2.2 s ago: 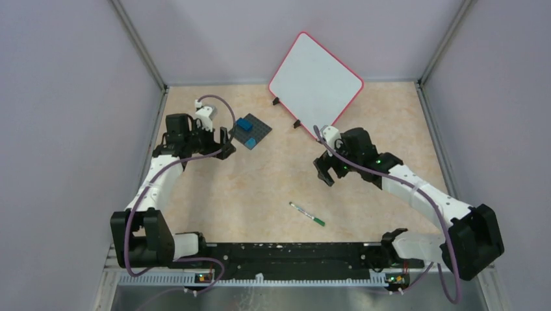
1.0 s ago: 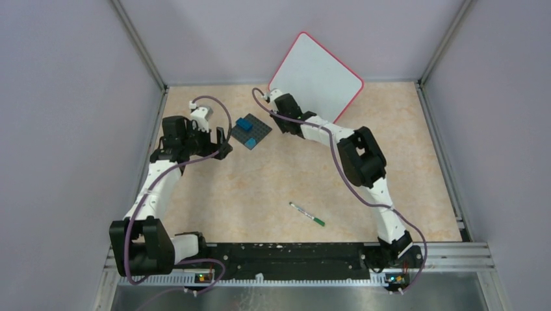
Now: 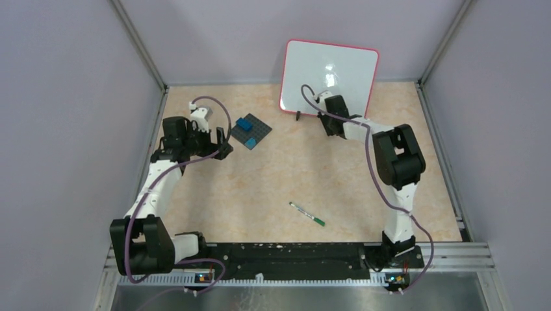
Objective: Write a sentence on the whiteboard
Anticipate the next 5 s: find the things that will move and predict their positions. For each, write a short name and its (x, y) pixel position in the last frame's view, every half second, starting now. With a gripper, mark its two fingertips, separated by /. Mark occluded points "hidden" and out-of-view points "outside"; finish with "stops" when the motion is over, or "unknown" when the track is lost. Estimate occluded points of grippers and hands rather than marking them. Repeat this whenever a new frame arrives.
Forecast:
red-framed whiteboard: (329, 80) (329, 80) (329, 80) (329, 80) (329, 80) (329, 80) (329, 80) (329, 80) (326, 90) (320, 108) (311, 133)
white marker pen: (306, 213) (306, 213) (306, 213) (306, 213) (305, 198) (292, 162) (275, 140) (274, 139) (273, 137) (270, 134) (267, 128)
green marker cap: (319, 222) (319, 222) (319, 222) (320, 220) (319, 200) (305, 155) (286, 128) (284, 126) (283, 124) (280, 121) (276, 116)
robot's left gripper: (213, 144)/(232, 148) (242, 151)/(254, 167) (294, 188)/(288, 207) (303, 205)/(298, 214) (299, 210)/(299, 210) (281, 153)/(281, 153) (269, 145)/(269, 145) (269, 145)/(269, 145) (269, 145)/(269, 145) (265, 142)/(265, 142) (263, 137)/(263, 137)
robot's right gripper: (329, 129)/(332, 128) (332, 134)/(342, 129) (340, 133)/(356, 129) (349, 130)/(366, 128) (349, 131)/(363, 130) (333, 130)/(344, 129) (328, 119)/(337, 119) (332, 117)/(336, 117) (333, 120)/(335, 120) (338, 138)/(340, 138) (341, 168)/(342, 168)

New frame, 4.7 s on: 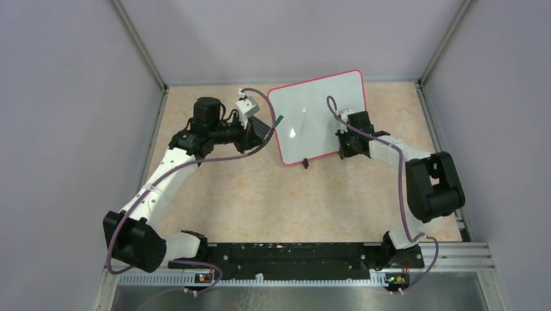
red-framed whiteboard: (318, 117) (305, 148) (304, 152) stops
white marker pen: (269, 132) (265, 125) (263, 119) (266, 121) (269, 123) (274, 123) (276, 121) (276, 121) (287, 132) (299, 144) hidden
green marker cap: (279, 120) (273, 113) (271, 105) (274, 107) (277, 108) (281, 107) (280, 101) (279, 100) (284, 114) (291, 131) hidden
robot's left gripper: (265, 141)/(265, 141) (261, 135)/(261, 135) (260, 127)/(260, 127) (260, 128)/(260, 128) (263, 131)/(263, 131) (273, 131)/(273, 131) (276, 128)/(276, 128) (276, 129)/(276, 129) (271, 128)/(273, 141) (269, 133)/(273, 141) (276, 145)/(278, 150)
robot's right gripper: (341, 152)/(342, 152) (337, 177)/(338, 176) (338, 181)/(339, 180) (337, 184)/(339, 183) (326, 184)/(342, 174) (306, 137)/(316, 124) (284, 115)/(289, 109) (269, 118)/(270, 116) (281, 129)/(281, 128) (294, 152)/(295, 151) (290, 161)/(290, 159)

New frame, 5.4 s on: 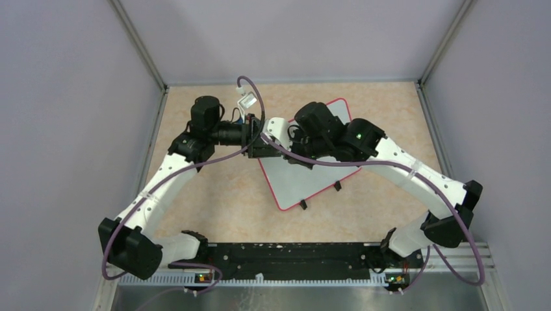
white marker pen: hidden (296, 157) (289, 147) (287, 133) (280, 120) (280, 117) stops
green marker cap: hidden hidden (275, 140) (265, 128) (256, 118) (254, 115) stops
robot's left gripper: (279, 150)/(281, 153) (282, 151)/(282, 151) (274, 139)/(274, 139) (262, 127)/(262, 127) (254, 117)/(254, 117) (252, 115)/(252, 115) stops
robot's right gripper: (289, 160)/(290, 158) (290, 160)/(291, 159) (296, 151)/(306, 129) (298, 137)/(308, 119) (286, 128)/(289, 120) (278, 117)/(279, 115) (272, 115)/(273, 114) (270, 118)/(271, 116) stops

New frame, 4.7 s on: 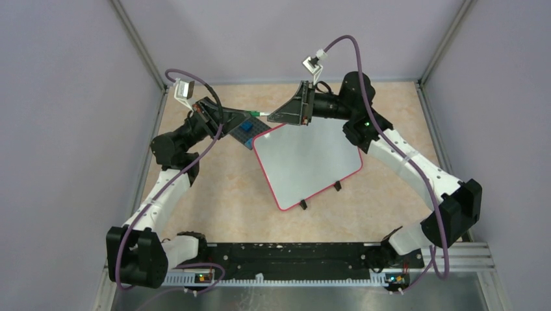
white marker pen: (277, 115) (277, 115) (278, 116) (282, 119) (283, 126) (283, 126) (283, 127) (284, 127) (284, 128) (284, 129) (291, 127)
green marker cap: (252, 113) (252, 113) (255, 115) (261, 120) (260, 127) stops
robot's left gripper: (251, 113)/(251, 113) (251, 114)/(251, 114) (256, 118)/(255, 121) (262, 122)/(261, 128) (266, 128)/(266, 128) (267, 129)/(267, 130) (267, 129)/(267, 130) stops
robot's right gripper: (267, 118)/(268, 117) (267, 116)/(268, 116) (271, 116)/(271, 115) (278, 121)/(279, 120) (275, 128)/(275, 128) (276, 136)/(278, 132) (275, 131)/(276, 128) (276, 132)/(277, 128) (277, 132)/(278, 129) stops

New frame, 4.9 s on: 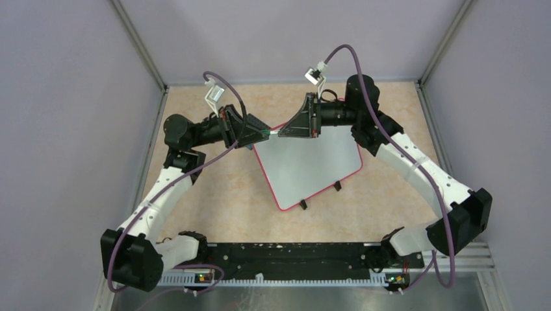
white marker pen: (285, 131) (313, 111) (323, 127) (330, 141) (329, 145) (326, 147) (324, 148) (322, 149) (320, 149) (316, 152) (304, 158)
green marker cap: (263, 132) (239, 122) hidden hidden hidden hidden hidden (212, 181) stops
robot's left gripper: (268, 134)/(268, 134) (240, 123)/(240, 123) (208, 140)/(208, 140) (205, 177)/(206, 177) (210, 182)/(210, 182) (211, 183)/(213, 184) (207, 170)/(221, 176) (239, 124)/(249, 130) (268, 136)/(272, 138) (280, 137)/(280, 137) (283, 138)/(283, 138)
robot's right gripper: (279, 132)/(279, 131) (311, 112)/(311, 111) (324, 127)/(325, 127) (329, 141)/(330, 140) (328, 144)/(329, 143) (325, 147)/(326, 146) (325, 148)/(326, 147) (321, 150)/(321, 149) (318, 150)/(319, 148) (318, 150)/(318, 149) (306, 160)/(307, 158)

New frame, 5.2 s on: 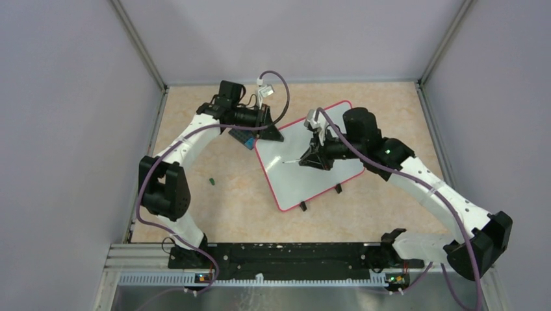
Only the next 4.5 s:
white marker pen: (300, 161) (297, 162) (296, 165) (293, 169) (290, 170) (288, 165) (287, 160) (285, 158) stops
robot's right gripper: (300, 161)/(300, 159) (296, 163)/(296, 161) (295, 165)/(296, 164) (293, 170)/(294, 168) (287, 167)/(287, 165) (283, 161)/(283, 159) (283, 160)/(283, 158) (283, 156)/(283, 154) (279, 155)/(280, 153) (277, 158)/(277, 156)

